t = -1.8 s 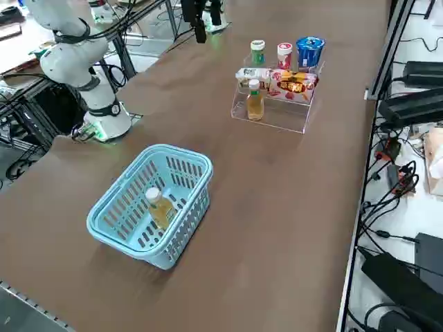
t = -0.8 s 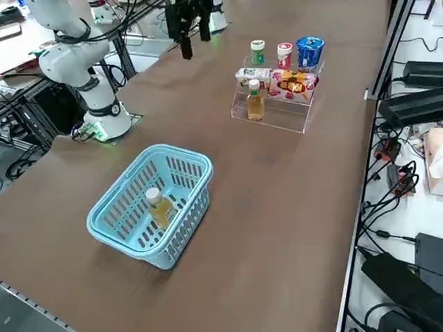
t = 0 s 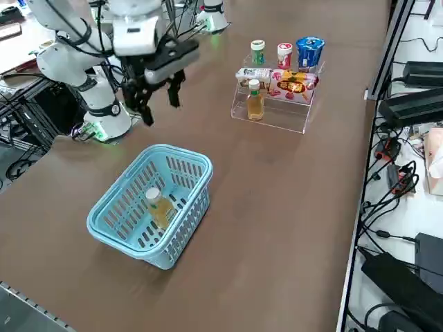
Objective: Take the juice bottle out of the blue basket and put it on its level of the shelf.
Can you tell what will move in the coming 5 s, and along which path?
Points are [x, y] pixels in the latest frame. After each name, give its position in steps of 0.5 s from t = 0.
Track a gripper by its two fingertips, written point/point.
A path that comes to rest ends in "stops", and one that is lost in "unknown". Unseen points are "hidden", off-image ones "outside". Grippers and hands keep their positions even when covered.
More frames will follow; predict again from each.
gripper: [148, 125]/[175, 108] [134, 167]/[161, 147] [136, 188]/[161, 167] [141, 198]/[165, 177] [144, 206]/[167, 185] [145, 209]/[167, 188] [145, 209]/[167, 188] [145, 210]/[167, 189] [146, 211]/[167, 191] [143, 212]/[164, 192] [140, 212]/[161, 193]

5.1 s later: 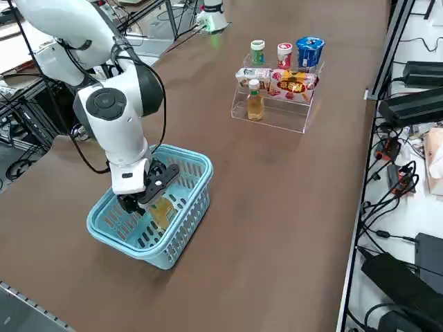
yellow juice bottle with white cap: [161, 209] [161, 209] [160, 209] [160, 209] [158, 195] [156, 175] [154, 156] [175, 133] [203, 109] [231, 85] [249, 82]
gripper: [140, 212]/[161, 193] [141, 212]/[161, 193] [142, 211]/[162, 193] [144, 211]/[161, 194] [147, 209]/[160, 197] [148, 208]/[160, 195] [138, 165]/[151, 151] [153, 116]/[164, 103] [187, 87]/[192, 76] [224, 69]/[223, 60] [255, 70]/[250, 63]

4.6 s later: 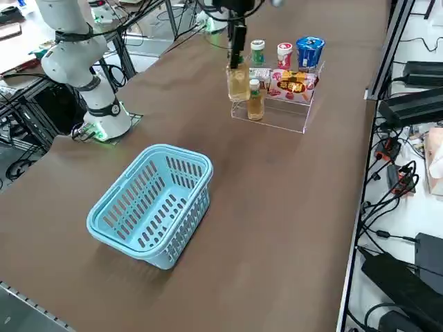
yellow juice bottle with white cap: [238, 80] [252, 83] [267, 87] [279, 91] [284, 98] [285, 101] [285, 101] [285, 102] stops
gripper: [232, 69]/[230, 60] [260, 72]/[255, 65] [273, 79]/[265, 73] [283, 88]/[272, 83] [289, 96]/[277, 93] [290, 99]/[279, 95] stops

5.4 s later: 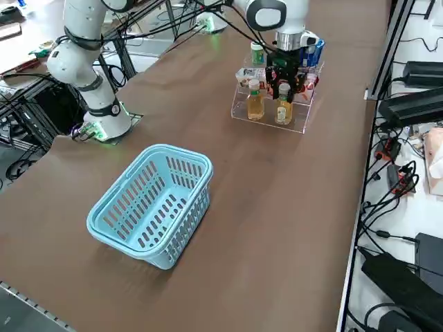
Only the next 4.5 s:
gripper: [289, 103]/[277, 99] [296, 99]/[275, 94] [299, 98]/[276, 91] [294, 79]/[272, 69] [263, 68]/[253, 50] [237, 54]/[240, 36] [211, 46]/[222, 27] [196, 47]/[210, 29] [189, 44]/[205, 27] [183, 50]/[201, 33]

